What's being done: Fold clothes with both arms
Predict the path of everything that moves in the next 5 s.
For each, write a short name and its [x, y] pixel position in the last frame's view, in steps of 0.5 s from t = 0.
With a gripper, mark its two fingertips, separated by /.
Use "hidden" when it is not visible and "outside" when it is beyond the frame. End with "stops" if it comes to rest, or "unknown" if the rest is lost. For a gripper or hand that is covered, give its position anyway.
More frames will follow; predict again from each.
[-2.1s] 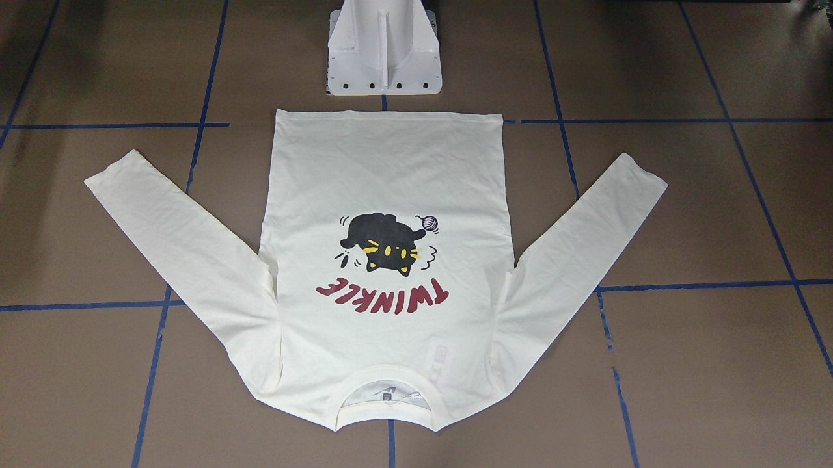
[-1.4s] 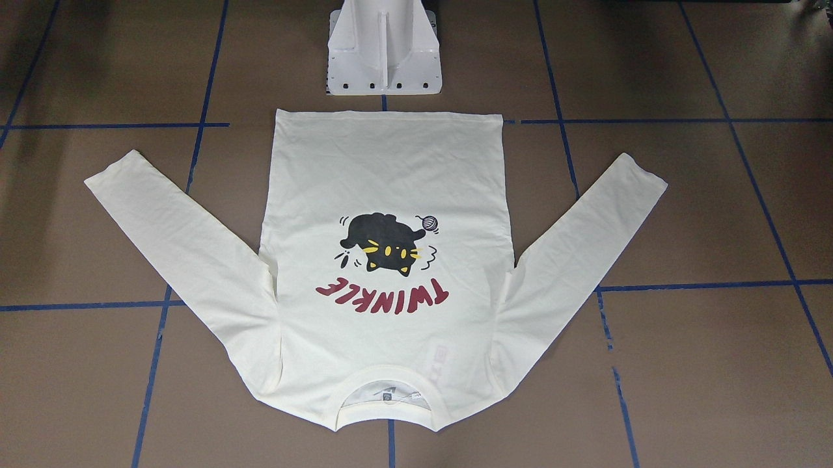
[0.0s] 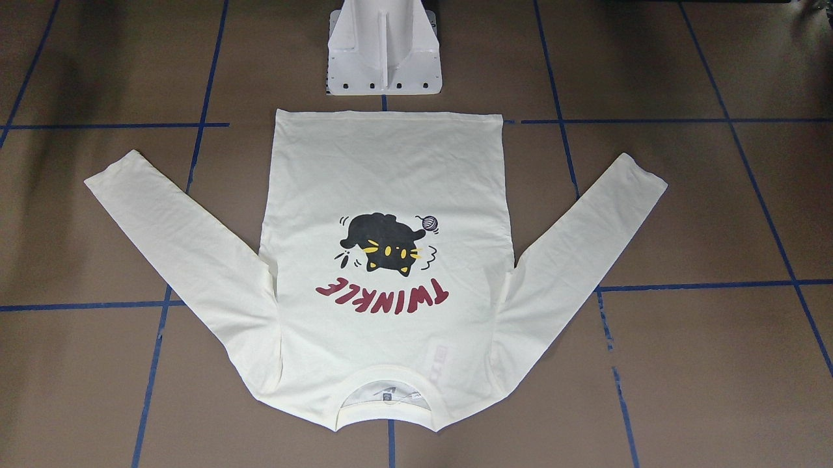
white long-sleeved cat shirt: [380, 266] [380, 266] [380, 266] [380, 266] [380, 266] [380, 266] [380, 266] [381, 266] [382, 267] [388, 268] [400, 269]
robot's right gripper: outside [44, 191]/[7, 197] [76, 173]/[47, 176] [90, 175]/[64, 177] [99, 181]/[76, 183] [104, 185]/[82, 186] [106, 184]/[85, 185] [99, 184]/[99, 184] [105, 180]/[105, 180] [149, 200]/[148, 200] [226, 202]/[226, 202]

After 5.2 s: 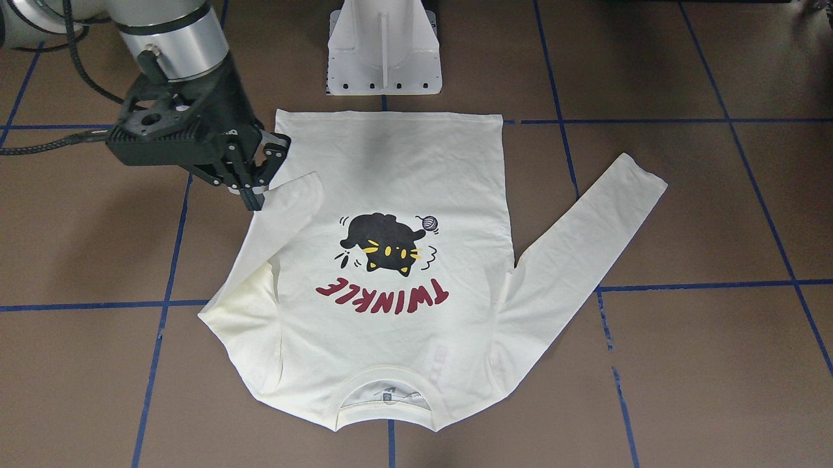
robot's left gripper: outside outside outside outside outside outside outside/[810, 195] [782, 187]/[731, 163] [699, 186]/[657, 163] [653, 177]/[616, 155] [647, 174]/[613, 154]
robot's right gripper: [257, 205]/[256, 205] [404, 228]/[403, 228] [480, 259]/[480, 259] [503, 261]/[494, 261] [535, 265]/[485, 264] [506, 279]/[442, 277] [371, 295]/[301, 300] [193, 301]/[119, 318] [67, 262]/outside [43, 244]/outside [40, 237]/outside

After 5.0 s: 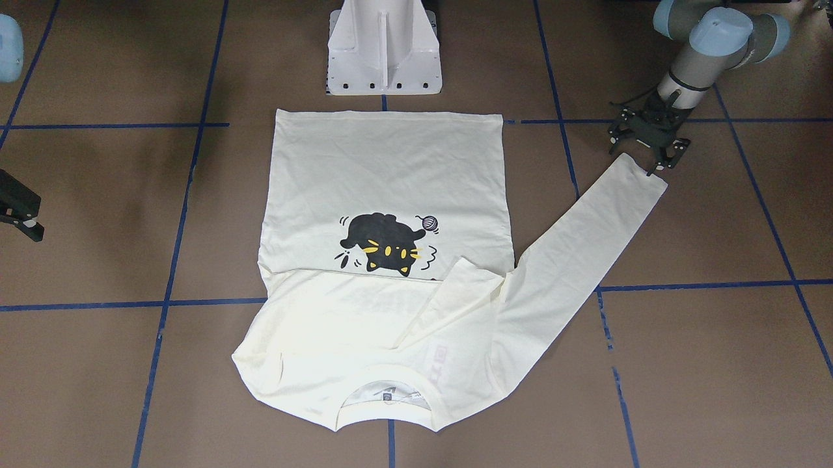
white long-sleeved cat shirt: [409, 269] [409, 269] [409, 269] [409, 269] [409, 270] [409, 271] [404, 272] [392, 271] [385, 270] stops
robot's left gripper: [647, 174]/[613, 154] [645, 174]/[614, 156] [642, 174]/[613, 156] [631, 171]/[624, 167] [635, 174]/[634, 173] [667, 224]/[666, 224] [630, 261]/[628, 261] [463, 288]/[461, 288] [329, 268]/[327, 268] [313, 267]/[306, 264] [327, 255]/[277, 232]
robot's right gripper: [40, 237]/outside [39, 236]/outside [37, 236]/outside [38, 235]/outside [36, 235]/outside [22, 232]/outside [16, 231]/outside [14, 233]/outside [13, 233]/outside [14, 234]/outside [21, 232]/outside

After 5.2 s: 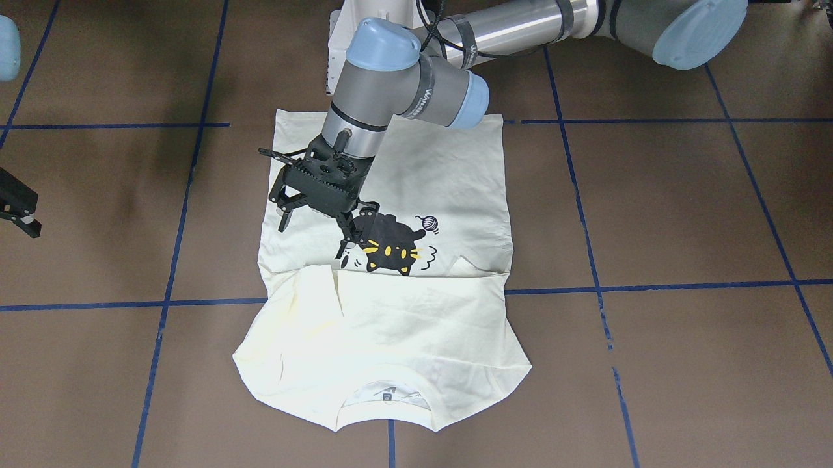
robot's left gripper: [335, 256]/[284, 231] [443, 284]/[391, 257] [598, 328]/[540, 297] [694, 338]/[631, 303] stops
robot's right gripper: [36, 233]/outside [148, 236]/[84, 254] [251, 240]/[192, 257] [320, 260]/[274, 273] [350, 264]/[313, 274] [345, 273]/[318, 280] [337, 273]/[313, 280] [335, 274]/[322, 278] [327, 281]/[327, 281] [288, 289]/[288, 289] [253, 287]/[252, 287]

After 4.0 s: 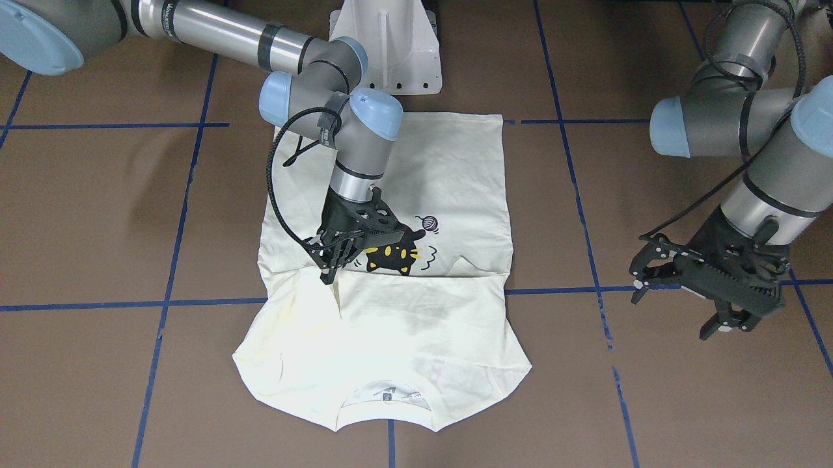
robot's left gripper: [698, 335]/[636, 302] [697, 333]/[634, 301] [696, 332]/[633, 300] [696, 332]/[632, 300] [690, 316]/[628, 287] [653, 240]/[598, 218] [580, 172]/[534, 156] [536, 130]/[495, 121] [505, 111]/[483, 110] [506, 116]/[488, 116] [507, 120]/[489, 121]
robot's right gripper: [326, 282]/[325, 282] [283, 288]/[283, 288] [250, 288]/[250, 288] [248, 290]/[225, 292] [281, 257]/[225, 265] [300, 202]/[247, 205] [294, 156]/[250, 158] [303, 120]/[266, 119] [307, 110]/[271, 110] stops

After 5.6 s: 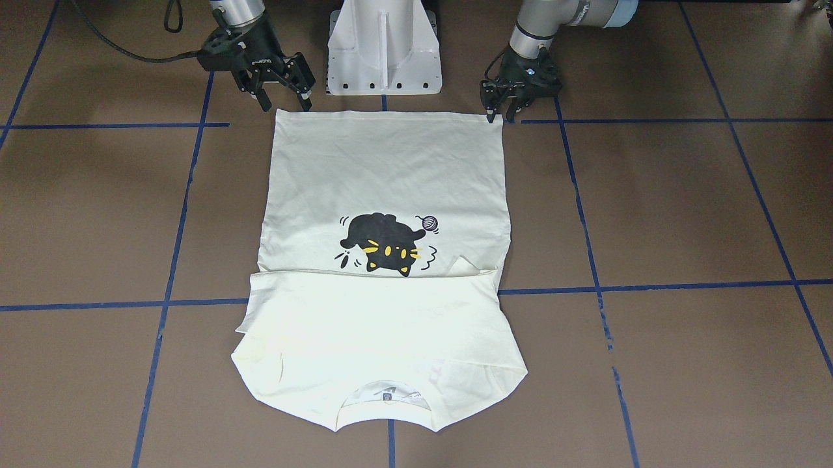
white long-sleeved cat shirt: [383, 270] [383, 270] [383, 270] [383, 270] [383, 270] [383, 270] [383, 270] [383, 270] [383, 270] [383, 252] [384, 222]
robot's left gripper: [507, 120]/[489, 121] [506, 120]/[489, 121] [501, 119]/[489, 119] [493, 117]/[492, 117] [484, 114]/[484, 114] [483, 112]/[482, 112] [481, 111]/[481, 111] [481, 111]/[480, 111] [480, 111]/[480, 111] [480, 111]/[479, 111] [469, 77]/[469, 77]
robot's right gripper: [308, 110]/[270, 110] [307, 111]/[270, 111] [307, 111]/[270, 111] [307, 111]/[270, 110] [296, 109]/[266, 106] [292, 116]/[264, 112] [292, 116]/[267, 113] [292, 116]/[269, 113] [292, 118]/[270, 115] [286, 116]/[285, 116] [281, 98]/[280, 98]

